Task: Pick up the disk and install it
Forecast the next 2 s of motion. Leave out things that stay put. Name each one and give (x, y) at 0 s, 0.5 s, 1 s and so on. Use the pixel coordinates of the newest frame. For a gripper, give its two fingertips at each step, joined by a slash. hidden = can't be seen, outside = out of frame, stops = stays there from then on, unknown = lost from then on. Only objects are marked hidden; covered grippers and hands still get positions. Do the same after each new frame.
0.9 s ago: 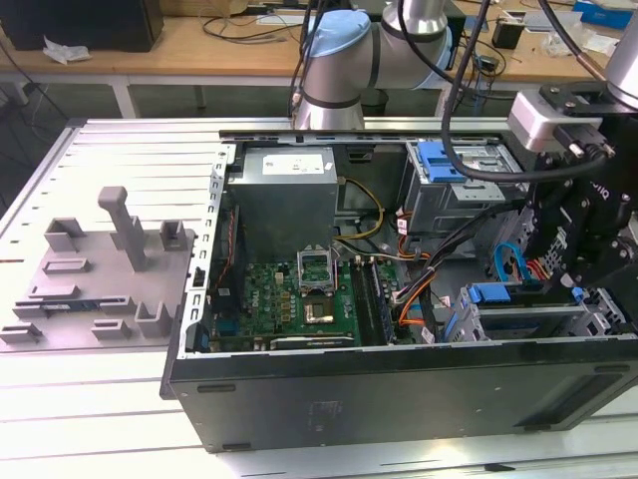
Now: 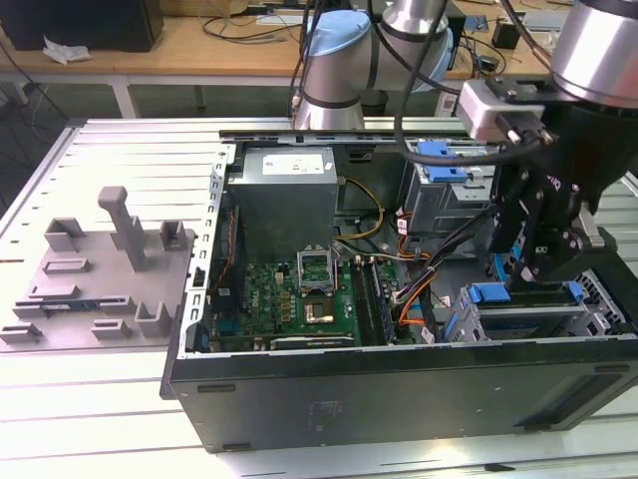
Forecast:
gripper: (499, 253)/(517, 288) (499, 239)/(518, 273) (490, 235)/(502, 256) (483, 236)/(483, 237) (483, 236)/(483, 237)

